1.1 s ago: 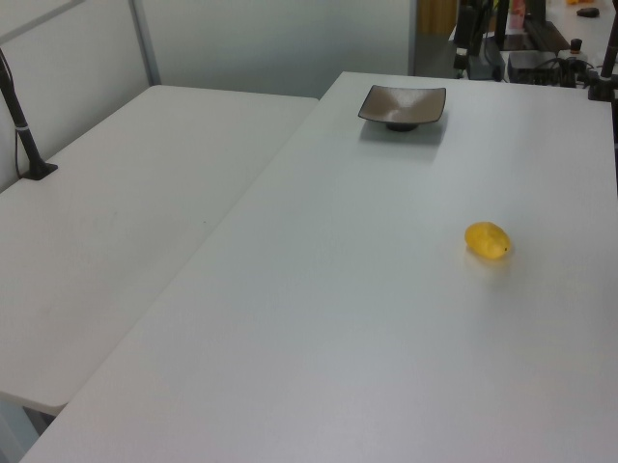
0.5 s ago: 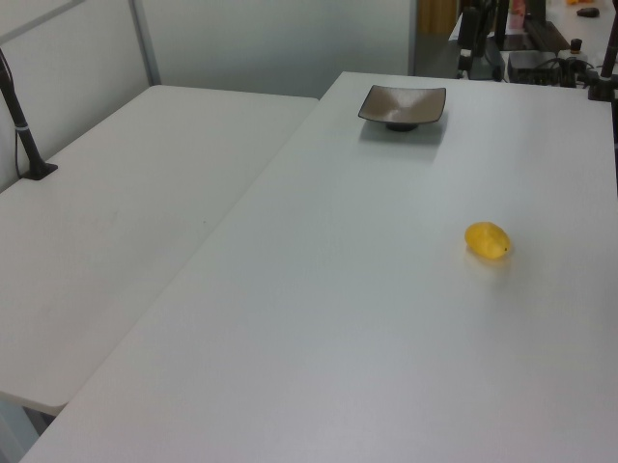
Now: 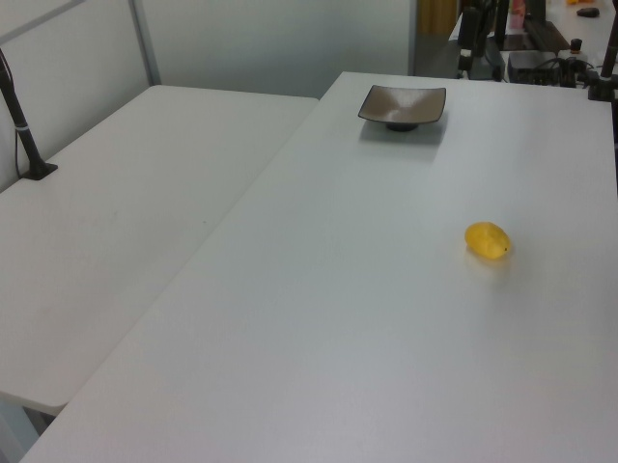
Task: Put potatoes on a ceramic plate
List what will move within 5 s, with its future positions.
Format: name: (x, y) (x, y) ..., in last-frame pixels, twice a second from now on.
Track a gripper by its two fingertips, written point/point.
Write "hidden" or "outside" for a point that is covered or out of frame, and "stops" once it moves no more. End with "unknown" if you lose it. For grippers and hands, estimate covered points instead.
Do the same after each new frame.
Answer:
yellow potato: (488, 240) (488, 240) (488, 240) (488, 240) (488, 240) (488, 240) (488, 240) (487, 242) (487, 244) (485, 242) (478, 226)
gripper: (476, 57)/(464, 70) (477, 58)/(466, 71) (484, 63)/(473, 76) (496, 90)/(489, 106) (515, 121)/(509, 139) (519, 158)/(506, 177) (508, 184)/(489, 205) (494, 208)/(473, 228) (492, 231)/(474, 254) (492, 239)/(479, 259) (484, 222)/(471, 241)

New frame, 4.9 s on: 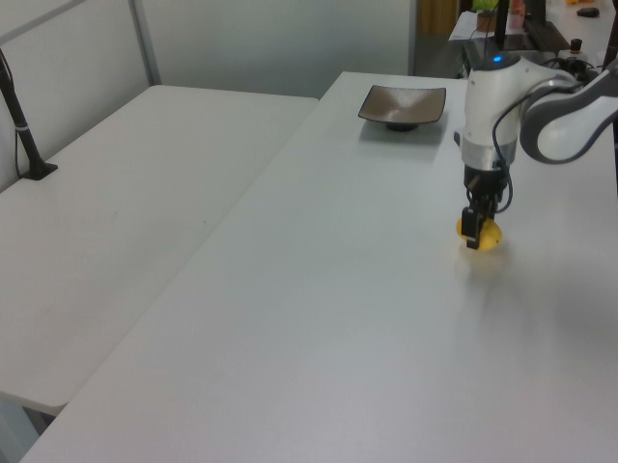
yellow potato: (479, 232) (474, 162) (472, 97) (461, 77) (432, 71) (413, 84) (406, 97) (402, 104) (407, 107) stops
gripper: (486, 228)/(473, 248) (475, 155)/(464, 173) (475, 93)/(474, 108) (460, 75)/(464, 89) (431, 68)/(431, 85) (414, 79)/(411, 98) (408, 91)/(404, 111) (407, 91)/(402, 115) (408, 56)/(399, 79) (453, 23)/(443, 39) (490, 26)/(480, 39)

